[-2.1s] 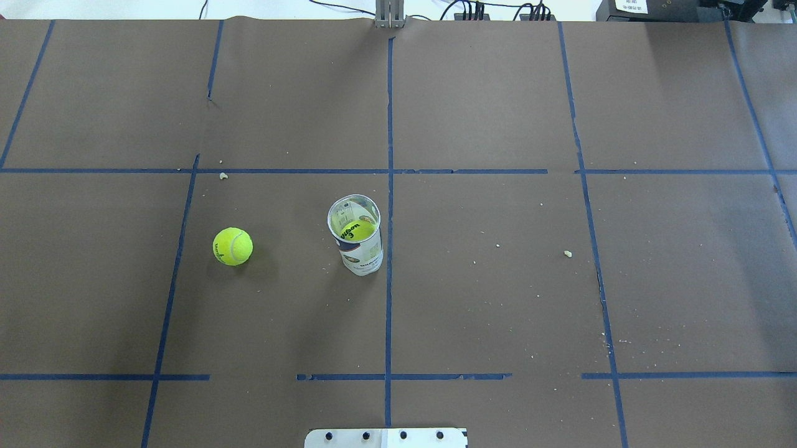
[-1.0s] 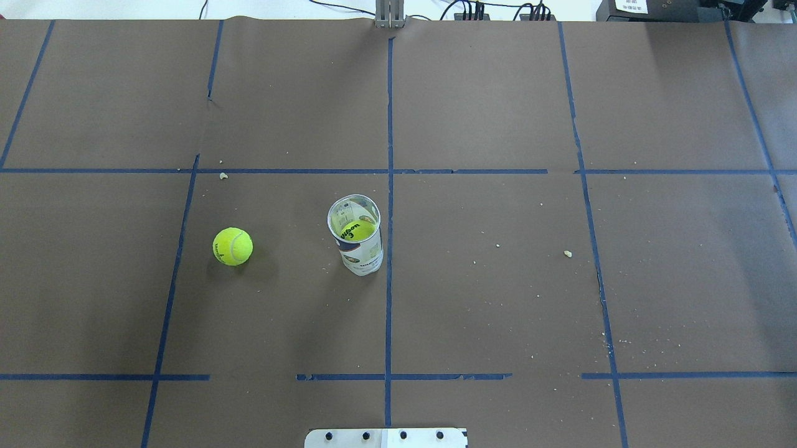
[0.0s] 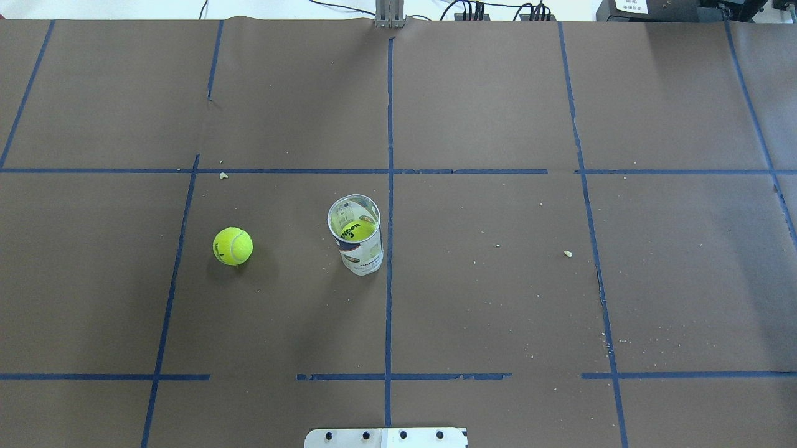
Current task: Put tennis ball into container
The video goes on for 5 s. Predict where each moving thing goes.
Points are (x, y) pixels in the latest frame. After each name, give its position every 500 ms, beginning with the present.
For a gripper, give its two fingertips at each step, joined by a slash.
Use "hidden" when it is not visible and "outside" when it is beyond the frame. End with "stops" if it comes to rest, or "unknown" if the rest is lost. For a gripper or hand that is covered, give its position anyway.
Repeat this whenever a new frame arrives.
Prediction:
yellow tennis ball: (233, 246) (233, 246) (233, 246) (233, 246) (233, 246) (233, 246) (233, 246) (233, 246) (231, 243) (215, 214) (240, 199)
robot's left gripper: outside (26, 137)/(80, 132) (139, 178)/(189, 168) (190, 224)/(238, 215) (202, 243)/(249, 235) (206, 248)/(253, 239) (211, 254)/(257, 247) (213, 258)/(256, 252) (222, 254)/(253, 249) (204, 229)/(239, 222) (221, 212)/(259, 200)

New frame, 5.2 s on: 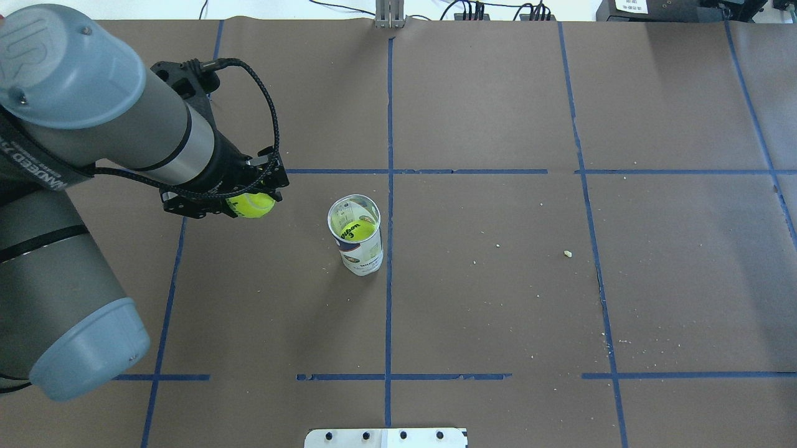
yellow tennis ball: (250, 193) (292, 196) (334, 199) (352, 203) (354, 217) (356, 224) stops
robot's left gripper: (237, 211)/(276, 197) (301, 204)/(339, 187) (336, 216)/(373, 200) (337, 221)/(374, 206) (323, 224)/(380, 200) (312, 226)/(371, 204) (221, 181)/(283, 173) (37, 100)/(99, 110) outside outside outside

